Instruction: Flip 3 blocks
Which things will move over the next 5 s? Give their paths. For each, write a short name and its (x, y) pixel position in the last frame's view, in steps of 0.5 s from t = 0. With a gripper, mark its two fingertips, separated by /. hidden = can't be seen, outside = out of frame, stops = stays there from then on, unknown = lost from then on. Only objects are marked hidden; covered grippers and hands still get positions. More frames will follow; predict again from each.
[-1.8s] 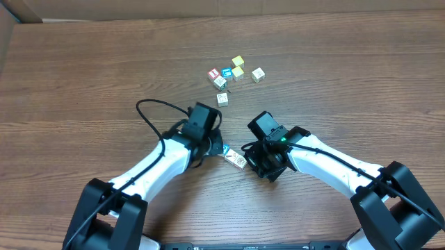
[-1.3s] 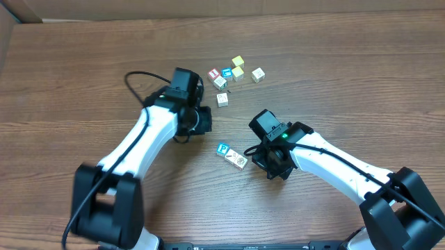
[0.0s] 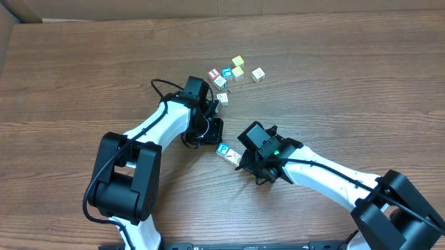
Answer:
robot's right gripper: (251, 166)/(251, 166) (251, 166)/(251, 166) (248, 169)/(248, 169) (249, 168)/(249, 168) (248, 168)/(248, 168) (245, 168)/(245, 168) (246, 168)/(246, 168) (245, 170)/(245, 170) (243, 170)/(243, 170) (237, 170)/(237, 170) (228, 174)/(228, 174)

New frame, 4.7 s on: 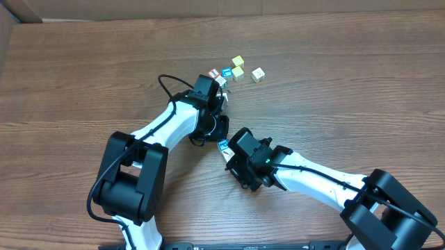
robot's left gripper: (223, 137)/(223, 137) (224, 136)/(225, 136) (225, 135)/(225, 135) (225, 134)/(225, 134) (225, 134)/(225, 134) (225, 134)/(225, 134) (225, 134)/(226, 134) (226, 134)/(226, 134) (226, 134)/(226, 134) (222, 115)/(222, 115) (157, 98)/(162, 95)
robot's right gripper: (235, 172)/(235, 172) (228, 174)/(228, 174) (228, 173)/(228, 173) (228, 173)/(229, 173) (231, 169)/(231, 169) (252, 150)/(252, 150) (257, 147)/(257, 147) (269, 143)/(269, 143) (277, 140)/(277, 140) (276, 139)/(277, 139) (267, 139)/(279, 136)

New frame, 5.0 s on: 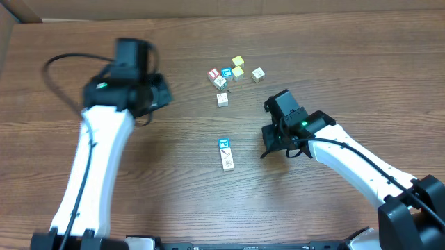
robot's left gripper: (157, 98)/(162, 95) (117, 118)/(149, 97) stops
robot's right gripper: (267, 139)/(279, 136) (275, 125)/(308, 119) (276, 125)/(309, 119) (283, 111)/(319, 107) (376, 111)/(425, 116) (401, 152)/outside (407, 153)/outside (369, 139)/(412, 135) (331, 140)/(367, 138) (326, 143)/(364, 138) (326, 143)/(364, 138)

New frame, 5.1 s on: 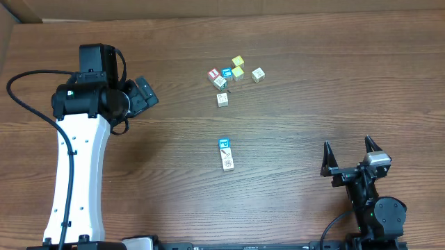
robot's left gripper: (117, 118)/(149, 97) (117, 118)/(149, 97) (108, 116)/(142, 93) (89, 127)/(126, 103) (66, 159)/(108, 137) (31, 208)/(73, 196) (11, 200)/(57, 213) (53, 176)/(111, 197) (102, 141)/(145, 151) (129, 139)/(166, 140) (137, 146)/(172, 147)

